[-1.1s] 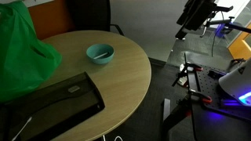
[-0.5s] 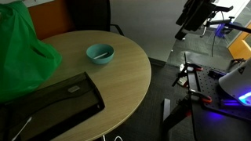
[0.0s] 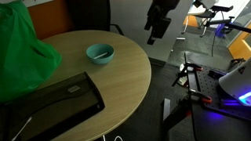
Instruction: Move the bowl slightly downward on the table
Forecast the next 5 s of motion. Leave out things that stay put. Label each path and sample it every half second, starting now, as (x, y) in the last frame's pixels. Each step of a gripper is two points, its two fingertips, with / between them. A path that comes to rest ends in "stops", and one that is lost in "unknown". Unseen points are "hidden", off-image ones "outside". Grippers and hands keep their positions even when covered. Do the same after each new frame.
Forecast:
teal bowl: (100, 54) (100, 54) (100, 54) (100, 54) (101, 54) (105, 52) (112, 56) (125, 65) (129, 72) (129, 75) (127, 76)
white marker: (101, 56) (101, 56) (101, 56) (101, 56) (102, 55) (107, 53) (113, 58) (126, 66) (129, 73) (128, 76) (127, 77)
gripper: (146, 30)/(150, 43) (118, 35)/(121, 48) (110, 48)/(112, 60) (106, 52)/(108, 63) (105, 57)/(106, 61) (106, 59)/(106, 60) (112, 64)/(112, 65) (128, 74)/(129, 75) (133, 82)/(133, 83) (133, 86)/(133, 86) (131, 82)/(133, 88)

